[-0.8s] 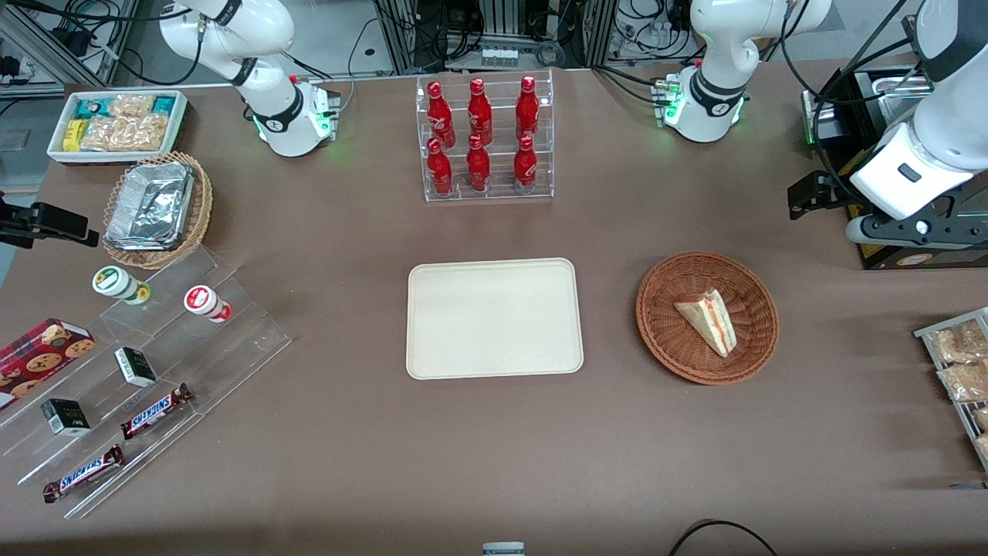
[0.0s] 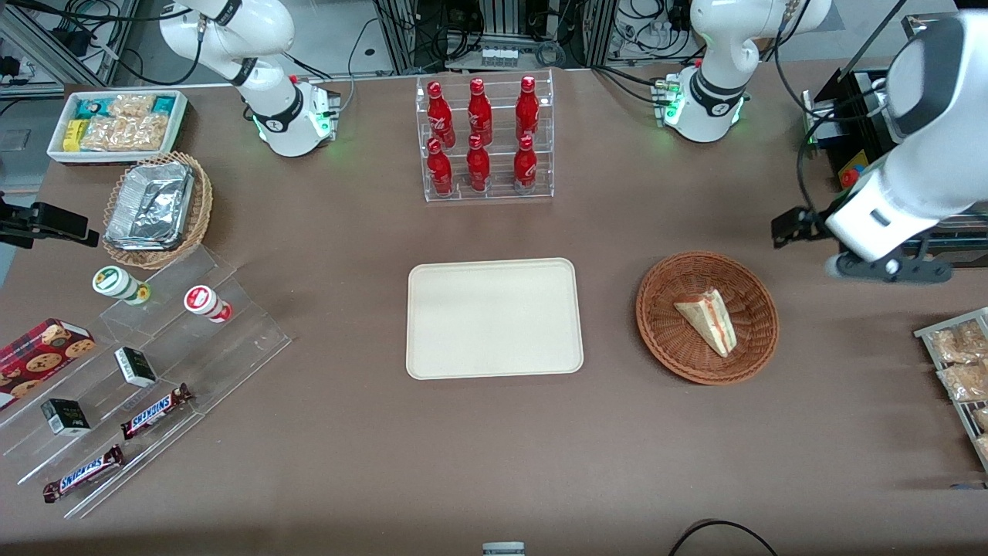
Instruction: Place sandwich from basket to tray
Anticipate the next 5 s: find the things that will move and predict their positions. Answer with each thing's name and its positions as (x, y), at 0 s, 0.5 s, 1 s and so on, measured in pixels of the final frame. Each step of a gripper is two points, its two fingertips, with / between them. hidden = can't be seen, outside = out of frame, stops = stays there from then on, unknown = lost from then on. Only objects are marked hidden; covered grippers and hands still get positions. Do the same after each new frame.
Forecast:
triangular sandwich: (709, 321) (709, 321) (709, 321) (709, 321) (709, 321) (710, 321) (695, 323) (641, 329) (586, 333) (522, 326) (499, 323)
gripper: (777, 244)/(837, 248) (735, 282)/(785, 286) (713, 296)/(757, 286) (706, 314)/(736, 287) (696, 319)/(723, 291) (694, 317)/(714, 297) (712, 307)/(720, 299) (661, 307)/(669, 304) (577, 309)/(584, 307) (508, 306)/(515, 305) (495, 303)/(502, 302)

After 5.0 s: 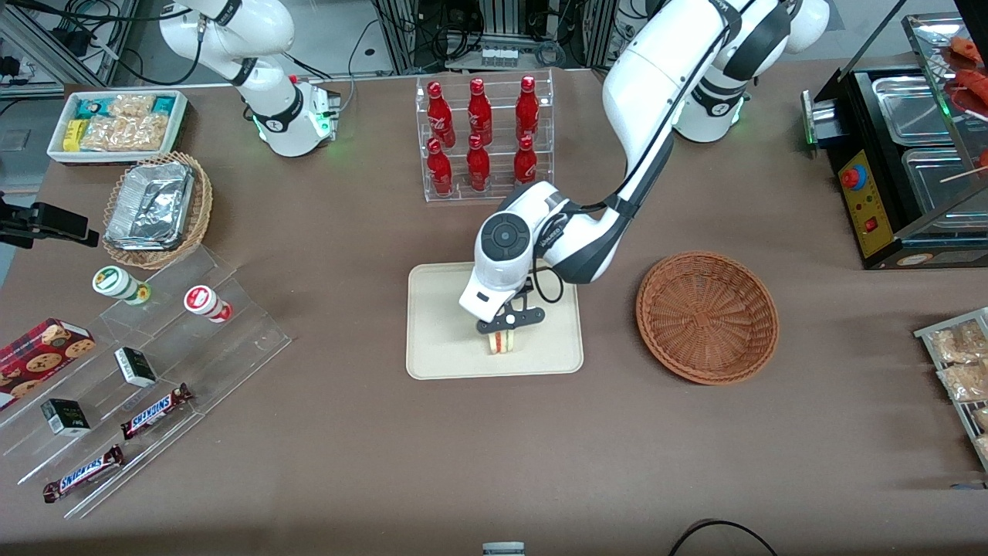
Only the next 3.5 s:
gripper: (495, 303)/(502, 301) (491, 304)/(498, 302) (480, 309)/(502, 303) (470, 303)/(514, 290) (547, 321)/(597, 317) (680, 321)/(734, 324) (742, 286)/(801, 288) (791, 246)/(854, 248)

